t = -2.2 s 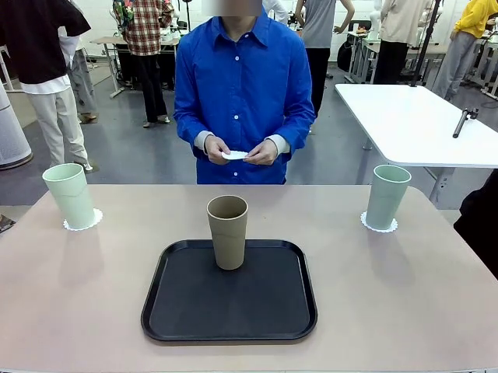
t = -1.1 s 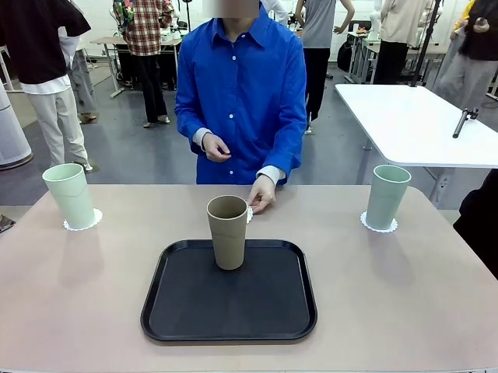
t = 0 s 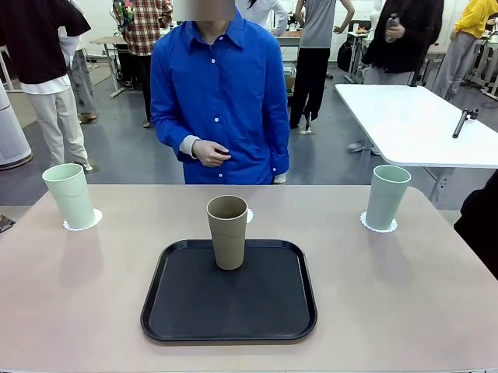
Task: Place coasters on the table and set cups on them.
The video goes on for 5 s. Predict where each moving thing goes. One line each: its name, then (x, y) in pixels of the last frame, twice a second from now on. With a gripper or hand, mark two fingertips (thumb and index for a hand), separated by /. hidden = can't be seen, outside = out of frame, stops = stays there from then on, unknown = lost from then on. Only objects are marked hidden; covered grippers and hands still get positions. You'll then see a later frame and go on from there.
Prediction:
hand on the left: (228, 152)/(230, 157) (227, 154)/(230, 159) (232, 168)/(234, 172) outside outside outside outside outside outside outside outside
robot's left gripper: outside outside outside outside (36, 147)/(32, 135) (90, 185)/(86, 163) (94, 187)/(90, 166) (92, 187)/(89, 165) (121, 189)/(118, 171) (174, 176)/(178, 161) (186, 170)/(191, 156)

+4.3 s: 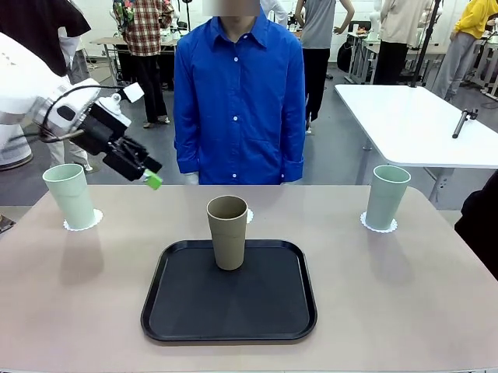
robot's left gripper: (159, 185)/(161, 169) (184, 166)/(190, 150) (186, 171)/(192, 157) (185, 174)/(192, 159) (184, 211)/(193, 193) (180, 229)/(189, 208) (190, 235)/(196, 211) (204, 241)/(209, 218) (209, 247)/(213, 225) (215, 258)/(220, 236) (221, 256)/(227, 233)

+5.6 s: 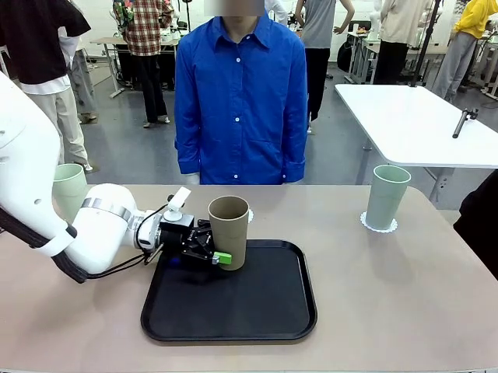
brown cup: (230, 232) (232, 234) (231, 218) (231, 180) (233, 161) (233, 159) (235, 156) (240, 154) (237, 157) (231, 166) (232, 175)
robot's left gripper: (232, 260)/(238, 237) (243, 254)/(245, 247) (237, 256)/(244, 237) (239, 203)/(246, 186) (239, 191)/(246, 175) (238, 187)/(245, 172) (242, 179)/(246, 166) (246, 176)/(250, 164) (244, 177)/(248, 165) (235, 188)/(241, 174) (237, 196)/(243, 183)

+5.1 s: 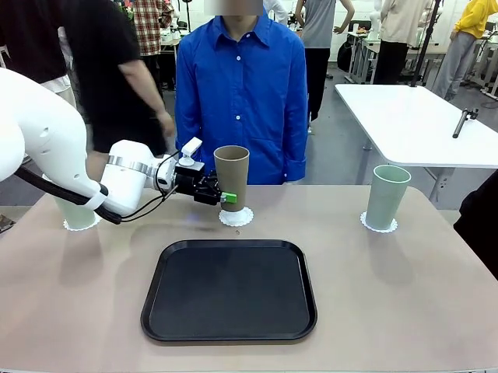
brown cup: (232, 177) (234, 183) (236, 187) (236, 191) stops
robot's left gripper: (237, 199)/(243, 185) (240, 203)/(246, 191) (241, 207)/(247, 195) (241, 212)/(248, 199) (240, 214)/(248, 200) (238, 214)/(247, 198) (238, 216)/(247, 200) (237, 217)/(247, 201) (235, 215)/(245, 200) (232, 214)/(243, 200) (226, 214)/(237, 200)

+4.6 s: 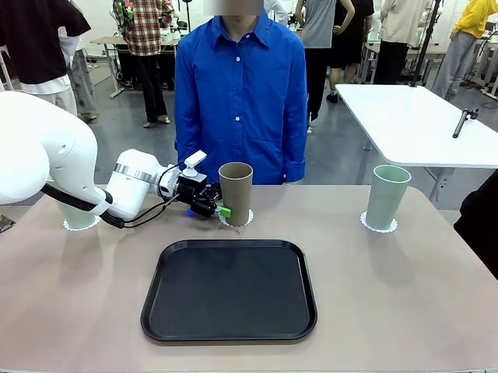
robot's left gripper: (231, 214)/(242, 200) (224, 214)/(235, 200) (212, 205)/(222, 188) (188, 196)/(193, 176) (184, 188)/(178, 169) (188, 181)/(178, 163) (187, 181)/(178, 163) (187, 181)/(178, 163) (177, 180)/(166, 166) (113, 168)/(96, 162) (55, 172)/(28, 169)

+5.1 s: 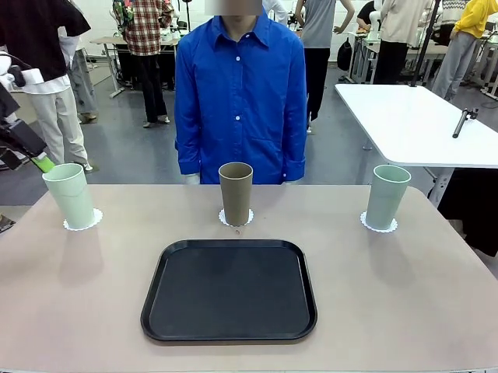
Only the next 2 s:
robot's left gripper: (48, 170)/(19, 167) (46, 167)/(17, 166) outside/(0, 177) outside outside

